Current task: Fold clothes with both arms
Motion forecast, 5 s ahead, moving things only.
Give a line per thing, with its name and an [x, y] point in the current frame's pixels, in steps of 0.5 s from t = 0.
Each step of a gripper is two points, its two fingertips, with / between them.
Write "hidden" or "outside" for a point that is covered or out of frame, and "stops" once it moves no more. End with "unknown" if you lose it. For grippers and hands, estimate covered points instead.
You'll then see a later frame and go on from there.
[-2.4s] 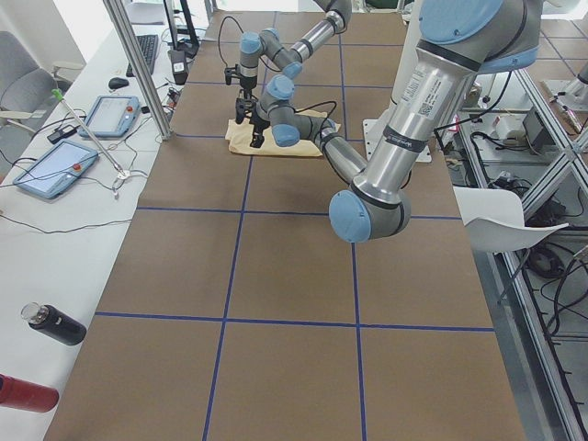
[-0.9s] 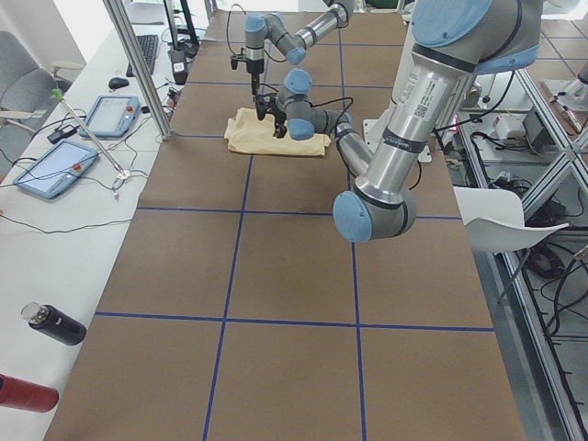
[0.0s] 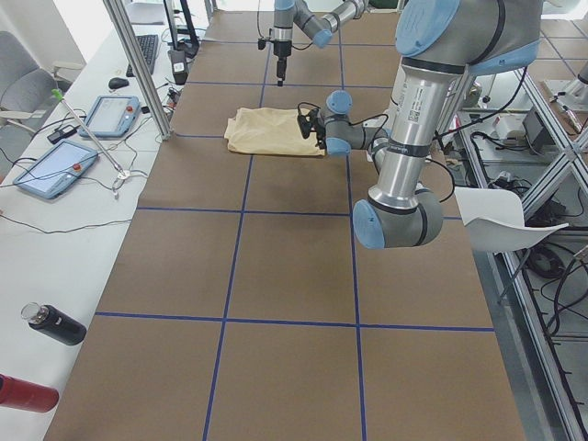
robot's left gripper: [318, 147]/[312, 127] [321, 155]/[314, 136] [326, 157]/[319, 139] [325, 155]/[320, 143] [324, 155]/[320, 144] [321, 151]/[321, 151] stops
robot's right gripper: [282, 87]/[284, 81] [283, 88]/[285, 82] [283, 89]/[285, 83] [283, 89]/[285, 83] [283, 89]/[285, 83] [283, 89]/[286, 83] [294, 97]/[299, 91] [318, 111]/[324, 102] [326, 119]/[331, 108] [323, 125]/[329, 114] [324, 126]/[330, 114]

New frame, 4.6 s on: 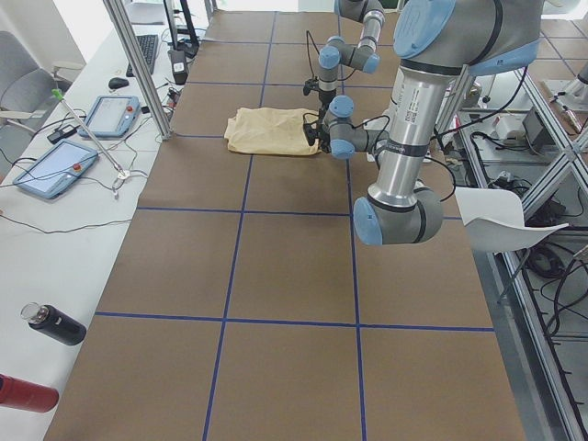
pale yellow shirt: [277, 132] [277, 132] [277, 132] [278, 132] [279, 131] [283, 130] [292, 132] [292, 132] [285, 132] [278, 132] [276, 133]
robot's left gripper: [319, 148]/[319, 147] [319, 148]/[319, 147] [319, 148]/[319, 147] [319, 148]/[319, 148] [321, 144]/[320, 144] [339, 136]/[339, 135] [352, 134]/[352, 134] [332, 126]/[332, 125] [291, 122]/[291, 122] [271, 133]/[271, 132] [268, 138]/[268, 137]
robot's right gripper: [323, 126]/[329, 114] [324, 126]/[330, 115] [325, 125]/[328, 119] [324, 122]/[325, 121] [325, 118]/[326, 117] [333, 112]/[333, 112] [339, 109]/[339, 108] [314, 98]/[314, 98] [282, 94]/[282, 94] [261, 105]/[262, 105] [255, 113]/[256, 113]

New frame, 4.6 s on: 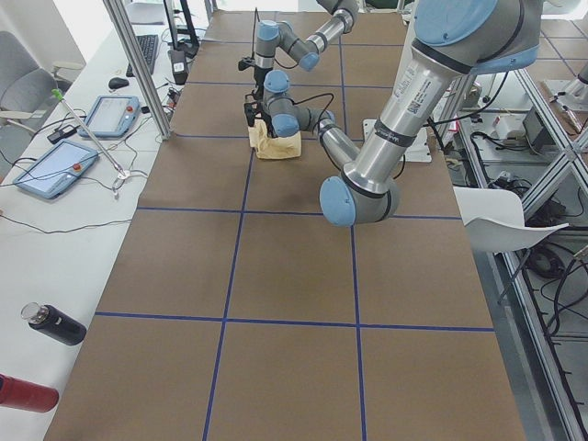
robot's left gripper: [270, 135]/[270, 135] [268, 138]/[268, 137] [267, 140]/[265, 133] [266, 151]/[261, 132] [268, 156]/[265, 137] [269, 160]/[266, 140] [269, 162]/[266, 142] [270, 163]/[266, 143] [270, 164]/[266, 144] stops
robot's right gripper: [260, 107]/[260, 107] [255, 114]/[255, 113] [252, 115]/[256, 112] [251, 111]/[260, 104] [269, 127]/[275, 118] [275, 134]/[276, 123] [268, 139]/[269, 126] [252, 139]/[252, 126] [239, 135]/[240, 122] [247, 141]/[248, 128] [252, 144]/[252, 131]

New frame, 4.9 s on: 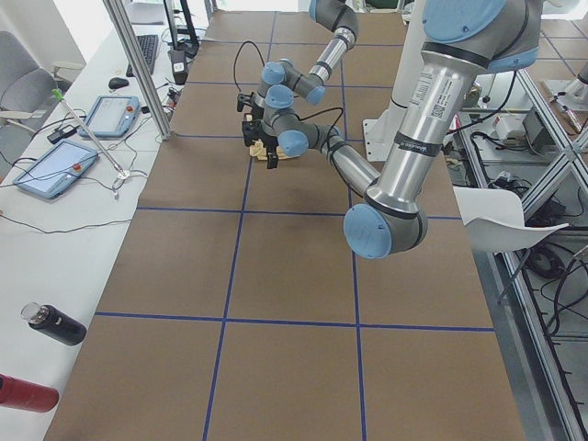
robot's left gripper: [269, 168]/[266, 148] [269, 168]/[266, 149] [268, 169]/[265, 149] [264, 169]/[261, 149] [262, 169]/[259, 149] [262, 169]/[259, 149] [261, 170]/[259, 150] [261, 171]/[258, 151] [257, 172]/[255, 152] [242, 178]/[244, 157] [226, 202]/[233, 180]
robot's right gripper: [252, 144]/[252, 131] [252, 145]/[252, 132] [247, 147]/[247, 134] [241, 144]/[241, 132] [253, 137]/[253, 124] [256, 134]/[255, 120] [248, 139]/[247, 126] [240, 140]/[239, 128] [237, 137]/[236, 125] [241, 111]/[242, 99] [248, 73]/[246, 61]

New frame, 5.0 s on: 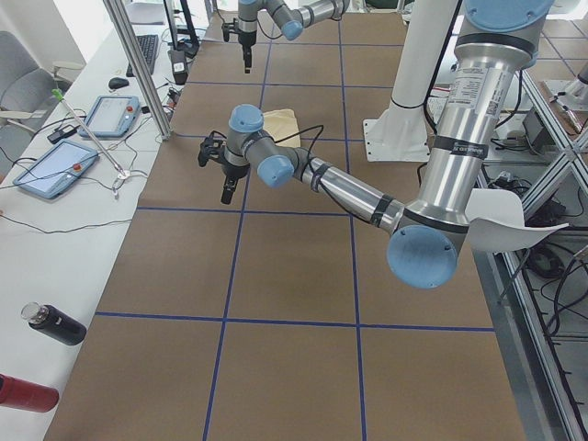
robot's left gripper: [225, 203]/[232, 181] [207, 217]/[215, 192] [208, 239]/[215, 212] [215, 274]/[224, 246] [218, 305]/[233, 277] [250, 333]/[262, 300] [259, 334]/[269, 301] [261, 327]/[269, 294] stops
robot's right gripper: [248, 72]/[246, 60] [258, 38]/[254, 27] [263, 28]/[259, 17] [267, 20]/[265, 9] [277, 16]/[278, 8] [286, 14]/[288, 8] [291, 13]/[292, 7] [290, 12]/[291, 5] [287, 12]/[289, 5] [288, 15]/[290, 7] [289, 16]/[290, 9]

